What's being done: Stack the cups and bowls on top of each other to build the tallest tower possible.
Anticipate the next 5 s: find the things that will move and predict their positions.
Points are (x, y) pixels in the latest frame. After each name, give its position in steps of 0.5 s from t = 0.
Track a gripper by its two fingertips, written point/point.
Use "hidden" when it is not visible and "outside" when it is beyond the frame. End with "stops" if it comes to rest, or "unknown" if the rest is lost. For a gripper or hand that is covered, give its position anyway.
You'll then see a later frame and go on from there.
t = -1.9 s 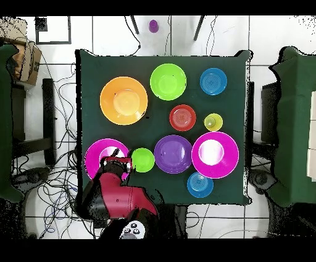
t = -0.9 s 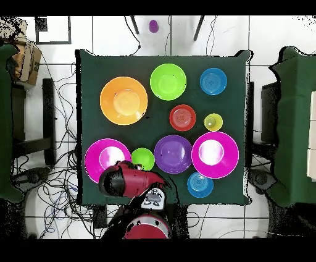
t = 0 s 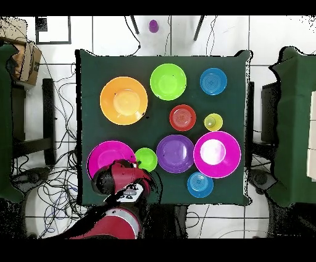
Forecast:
large pink bowl: (112, 163) (112, 163) (112, 163) (112, 162) (112, 161) (113, 160) (114, 158) (117, 156) stops
gripper: (130, 159)/(138, 160) (130, 159)/(138, 160) (131, 159)/(138, 159) (131, 159)/(138, 159) (131, 157)/(139, 158) (132, 155)/(139, 156) (132, 155)/(140, 156) (134, 153)/(142, 154) stops

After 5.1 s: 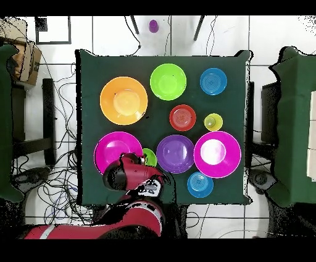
gripper: (135, 152)/(144, 153) (136, 151)/(144, 153) (136, 151)/(144, 153) (136, 152)/(144, 153) (136, 152)/(144, 153) (136, 151)/(144, 152) (138, 147)/(140, 148) (138, 147)/(140, 147) (138, 147)/(140, 147) (138, 148)/(140, 148) (135, 148)/(144, 149)

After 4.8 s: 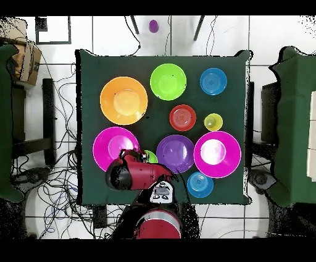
large pink bowl: (116, 150) (117, 150) (117, 150) (119, 150) (120, 149) (119, 149) (119, 149) (117, 150) (112, 151) (109, 150) (107, 154)
gripper: (137, 148)/(141, 148) (135, 148)/(144, 150) (135, 148)/(144, 150) (136, 149)/(145, 150) (137, 146)/(146, 147) (137, 146)/(143, 147) (137, 146)/(143, 147) (136, 150)/(139, 150) (131, 152)/(131, 152) (128, 154)/(128, 154) (127, 156)/(127, 156)

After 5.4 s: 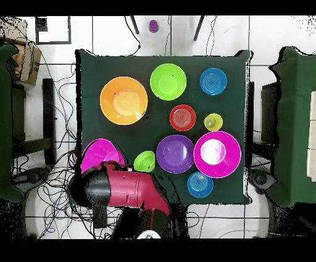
large pink bowl: (103, 163) (101, 160) (112, 153) (127, 141) (142, 125) (148, 118) (149, 120) (148, 118) (149, 115) (147, 115) (132, 116)
large orange bowl: (124, 100) (124, 100) (124, 100) (124, 100) (122, 100) (118, 96) (114, 92) stops
gripper: (125, 164)/(125, 164) (126, 169)/(126, 169) (141, 161)/(141, 161) (155, 150)/(155, 150) (168, 127)/(168, 127) (171, 119)/(171, 119) (171, 120)/(171, 120) (170, 118)/(170, 118) (173, 119)/(173, 119) (176, 116)/(176, 116) (154, 119)/(154, 119)

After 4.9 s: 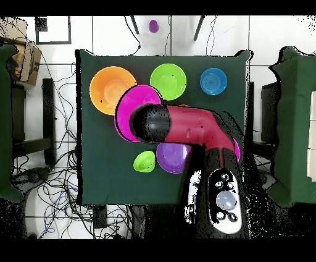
large pink bowl: (140, 114) (113, 123) (104, 125) (135, 115) (176, 120) (209, 134) (199, 146) (193, 156) (191, 167) (200, 172) (210, 171)
gripper: (163, 118)/(163, 118) (132, 121)/(132, 121) (125, 121)/(125, 121) (151, 120)/(151, 120) (207, 131)/(207, 131) (231, 143)/(231, 143) (218, 147)/(218, 147) (212, 157)/(212, 157) (210, 169)/(210, 169) (220, 173)/(220, 173) (229, 172)/(229, 172)

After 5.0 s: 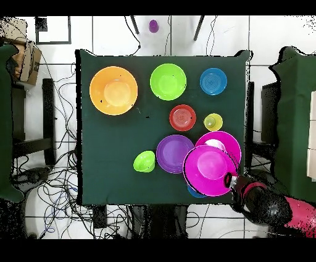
large pink bowl: (210, 171) (209, 163) (207, 160) (204, 160) (204, 161) (200, 163) (197, 164) (203, 173) (220, 165) (221, 157) (219, 155)
small green bowl: (145, 162) (145, 162) (145, 162) (144, 162) (143, 164) (141, 166) (140, 170) (140, 175) (141, 180) stops
gripper: (229, 172)/(229, 172) (227, 168)/(227, 168) (225, 167)/(225, 167) (222, 165)/(222, 165) (222, 165)/(222, 165) (219, 163)/(219, 163) (215, 163)/(215, 163) (221, 170)/(221, 170) (239, 167)/(239, 167) (241, 162)/(246, 162) (241, 161)/(251, 162)

